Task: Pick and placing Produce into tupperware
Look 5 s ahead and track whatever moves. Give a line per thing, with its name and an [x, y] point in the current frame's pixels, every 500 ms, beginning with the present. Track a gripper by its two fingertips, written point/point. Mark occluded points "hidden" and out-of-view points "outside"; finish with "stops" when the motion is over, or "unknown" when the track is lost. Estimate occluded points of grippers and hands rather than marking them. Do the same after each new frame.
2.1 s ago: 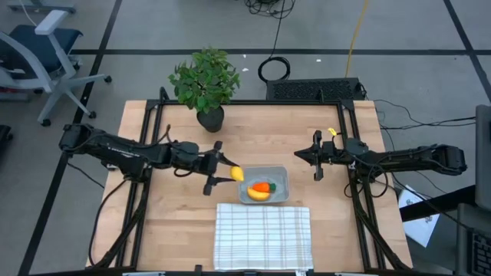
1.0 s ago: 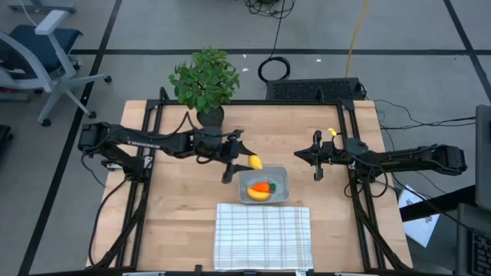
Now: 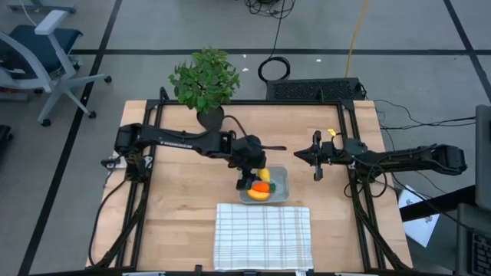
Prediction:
robot's left gripper: [263, 168]/[261, 179] [260, 173]/[255, 183] [258, 173]/[251, 181] [258, 172]/[251, 179] [263, 178]/[256, 187] [264, 172]/[260, 182] [262, 169]/[259, 180] [260, 173]/[259, 184] [254, 174]/[255, 185] [250, 177]/[253, 188] [250, 177]/[254, 187]

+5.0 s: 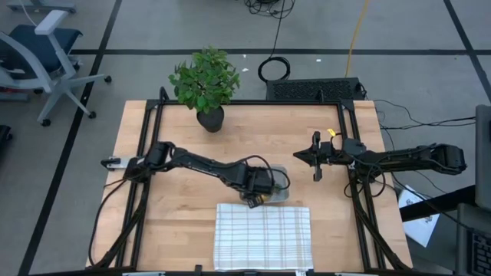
robot's left gripper: [250, 177]/[254, 187] [250, 174]/[254, 184] [250, 176]/[253, 186] [250, 176]/[252, 186] [250, 179]/[252, 189] [250, 180]/[252, 190] [250, 180]/[251, 191] [250, 178]/[252, 193] [254, 173]/[256, 186] [254, 180]/[254, 182] [258, 172]/[258, 172]

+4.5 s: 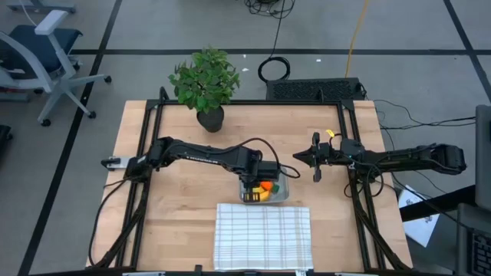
robot's left gripper: [254, 180]/[254, 182] [258, 172]/[258, 172] [239, 162]/[239, 162] [228, 156]/[228, 156] [212, 159]/[212, 159] [204, 157]/[204, 157] [201, 162]/[201, 162] [197, 165]/[197, 165] [196, 169]/[196, 169] [193, 166]/[193, 166] [194, 165]/[194, 165]
robot's right gripper: [293, 155]/[293, 155] [294, 154]/[294, 154] [294, 153]/[294, 153] [295, 152]/[295, 152] [295, 152]/[295, 152] [297, 151]/[297, 151] [298, 152]/[298, 152] [299, 160]/[299, 160] [303, 166]/[303, 166] [306, 159]/[306, 159] [306, 153]/[306, 153]

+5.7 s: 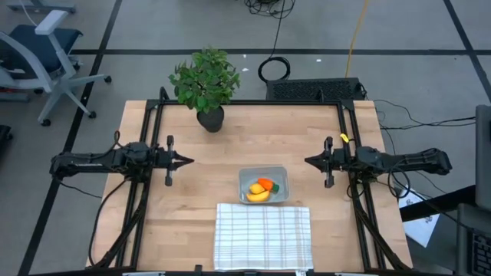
robot's right gripper: [305, 159]/[305, 159] [305, 160]/[305, 160] [301, 159]/[301, 159] [293, 155]/[293, 155] [283, 157]/[283, 157] [280, 162]/[280, 162] [280, 165]/[280, 165] [280, 166]/[280, 166] [280, 167]/[280, 167] [280, 165]/[280, 165] [283, 160]/[283, 160]

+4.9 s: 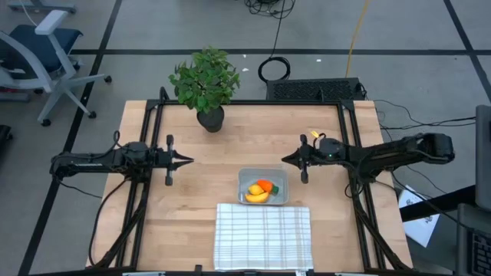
robot's right gripper: [281, 159]/[281, 159] [289, 158]/[289, 158] [295, 163]/[295, 163] [302, 162]/[302, 162] [303, 168]/[303, 168] [303, 169]/[303, 169] [306, 167]/[306, 167] stops

